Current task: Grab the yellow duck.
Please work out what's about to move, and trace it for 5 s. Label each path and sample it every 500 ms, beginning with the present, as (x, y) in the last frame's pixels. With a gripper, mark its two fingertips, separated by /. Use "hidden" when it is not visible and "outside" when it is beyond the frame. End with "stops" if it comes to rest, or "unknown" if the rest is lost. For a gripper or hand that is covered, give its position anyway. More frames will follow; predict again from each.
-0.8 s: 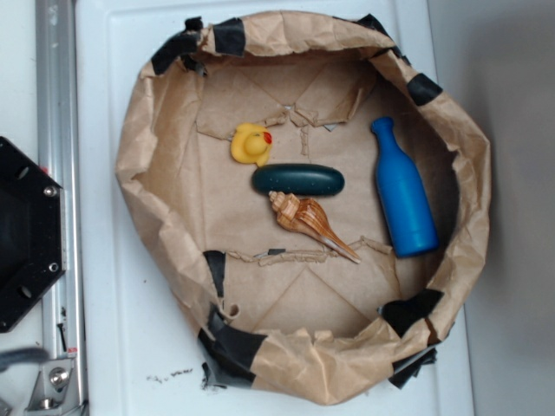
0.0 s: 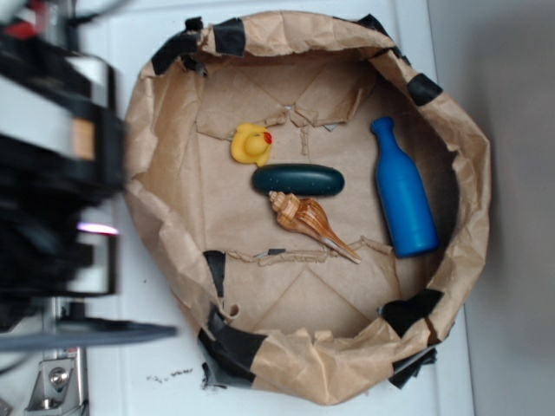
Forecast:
yellow rubber duck: (251, 144) hidden hidden hidden hidden hidden hidden hidden (244, 159) (248, 159) (251, 159)
dark green toy cucumber: (298, 180) (298, 180) (298, 180) (298, 180) (298, 180) (298, 180) (298, 180) (300, 179) (303, 179) (306, 178) (310, 178)
black robot gripper: (69, 130)/(69, 208) (175, 127)/(171, 200) (242, 119)/(234, 188) (241, 110)/(232, 176) (241, 108)/(230, 171) (250, 107)/(238, 168) (259, 106)/(245, 166) (250, 101)/(236, 159) (239, 97)/(225, 152) (245, 104)/(231, 159) (253, 114)/(238, 169)

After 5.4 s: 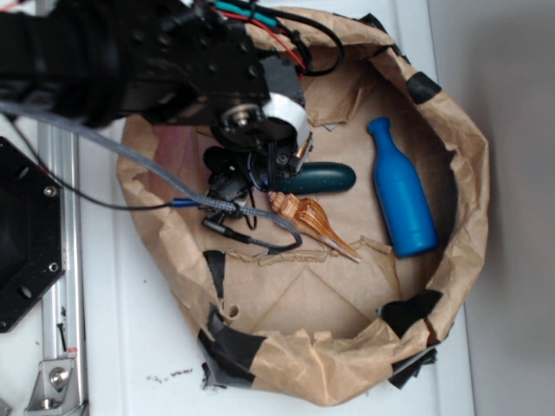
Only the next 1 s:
black robot gripper: (262, 120)/(247, 173) (257, 131)/(248, 162) (248, 128)/(240, 158)

